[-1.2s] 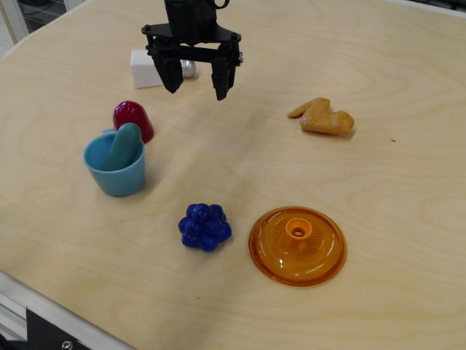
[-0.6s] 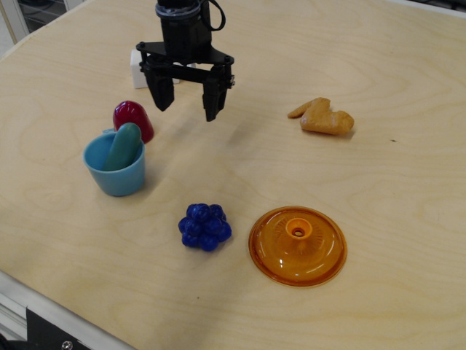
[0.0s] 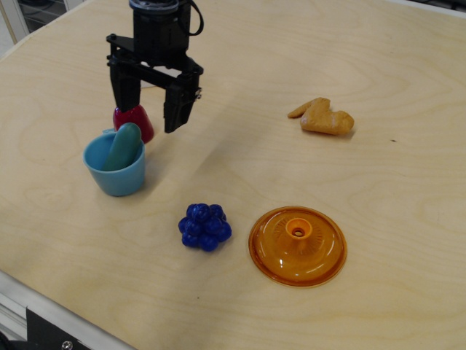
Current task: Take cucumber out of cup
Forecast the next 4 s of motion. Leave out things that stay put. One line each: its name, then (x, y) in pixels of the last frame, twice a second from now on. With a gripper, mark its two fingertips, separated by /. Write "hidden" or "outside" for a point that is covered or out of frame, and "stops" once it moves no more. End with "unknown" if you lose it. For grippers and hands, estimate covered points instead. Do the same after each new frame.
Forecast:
green cucumber: (122, 152) (122, 152) (121, 152) (120, 154) (131, 144) (155, 115) (202, 113) (224, 139) (245, 157)
black robot gripper: (125, 111)/(169, 131) (100, 123)/(144, 144) (105, 130)/(142, 149) (111, 140)/(137, 153) (120, 128)/(145, 140) (142, 95)/(168, 107) (188, 91)/(216, 102) (215, 119)/(241, 129) (230, 134)/(253, 143)

